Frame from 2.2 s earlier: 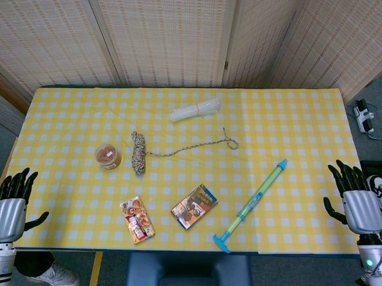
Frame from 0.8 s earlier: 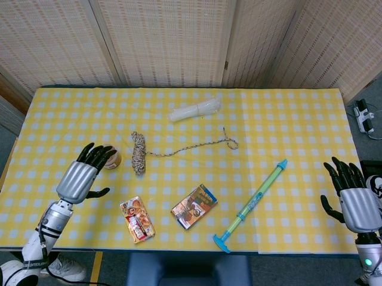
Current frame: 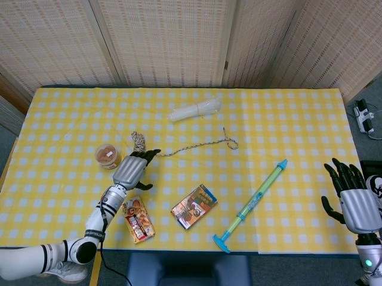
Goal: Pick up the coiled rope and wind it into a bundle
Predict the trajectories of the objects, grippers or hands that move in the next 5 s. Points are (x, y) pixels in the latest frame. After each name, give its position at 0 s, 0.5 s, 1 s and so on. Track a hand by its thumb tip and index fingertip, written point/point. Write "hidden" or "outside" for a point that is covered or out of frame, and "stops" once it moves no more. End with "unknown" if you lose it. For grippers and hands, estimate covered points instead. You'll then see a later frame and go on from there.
left robot hand: (152, 185)/(161, 150) (153, 177)/(156, 141) (161, 159)/(153, 138) (151, 151)/(142, 132) (153, 152)/(144, 134) (163, 160)/(158, 140) (157, 167)/(159, 143) (139, 165)/(146, 144) (139, 164)/(144, 148) (140, 163)/(143, 150) (141, 162)/(144, 152)

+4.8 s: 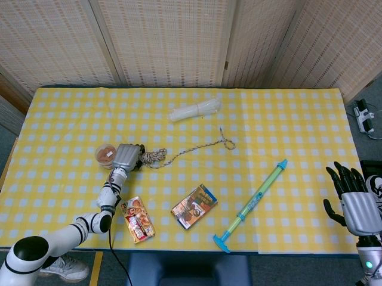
coiled speckled rope: (149, 157) (152, 157) (155, 169) (153, 178) (153, 180) stops
left robot hand: (140, 163)/(143, 151) (143, 162)/(146, 153) (143, 172)/(147, 163) (141, 182)/(147, 173) (143, 185)/(147, 175) stops
right robot hand: (325, 200)/(326, 167) (322, 199)/(322, 166) (301, 192)/(297, 161) (248, 177)/(236, 156) (218, 161)/(208, 147) (211, 161)/(203, 149) (207, 160)/(201, 150) (205, 160)/(200, 151) stops

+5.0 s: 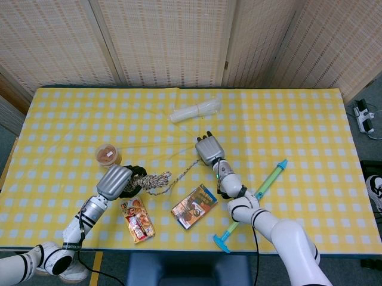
coiled speckled rope: (150, 181) (151, 180) (158, 177) (174, 180) (188, 184) (185, 174) (173, 157) (164, 145) (167, 148) (180, 165) (184, 174)
left robot hand: (141, 187)/(146, 177) (141, 186)/(146, 176) (150, 183)/(155, 173) (167, 185)/(173, 174) (178, 188)/(184, 177) (177, 180)/(180, 169) (171, 165)/(170, 154) (162, 152)/(160, 141) (163, 155)/(162, 142) (173, 175)/(177, 158) (175, 182)/(182, 167)
right robot hand: (203, 159)/(200, 154) (204, 156)/(201, 153) (203, 150)/(201, 147) (204, 145)/(202, 142) (197, 145)/(197, 142) (189, 158)/(189, 154) (188, 177)/(187, 173) (202, 181)/(201, 177) (211, 172)/(212, 169) (206, 161)/(205, 156) (200, 154)/(200, 150)

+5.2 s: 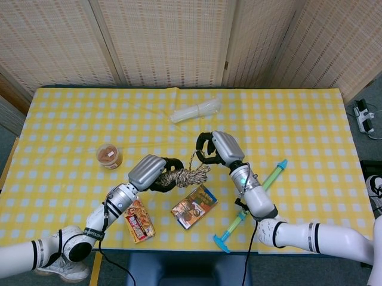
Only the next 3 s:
coiled speckled rope: (184, 176) (179, 169) (177, 163) (171, 156) (161, 144) (155, 143) (150, 145)
left robot hand: (174, 183)/(181, 169) (167, 174)/(173, 162) (165, 169)/(169, 157) (163, 162)/(165, 150) (156, 151)/(156, 139) (151, 150)/(151, 138) (144, 153)/(144, 140)
right robot hand: (198, 153)/(198, 149) (196, 156)/(197, 153) (190, 160)/(191, 156) (184, 168)/(184, 163) (185, 173)/(181, 159) (213, 173)/(208, 140) (263, 181)/(259, 147)

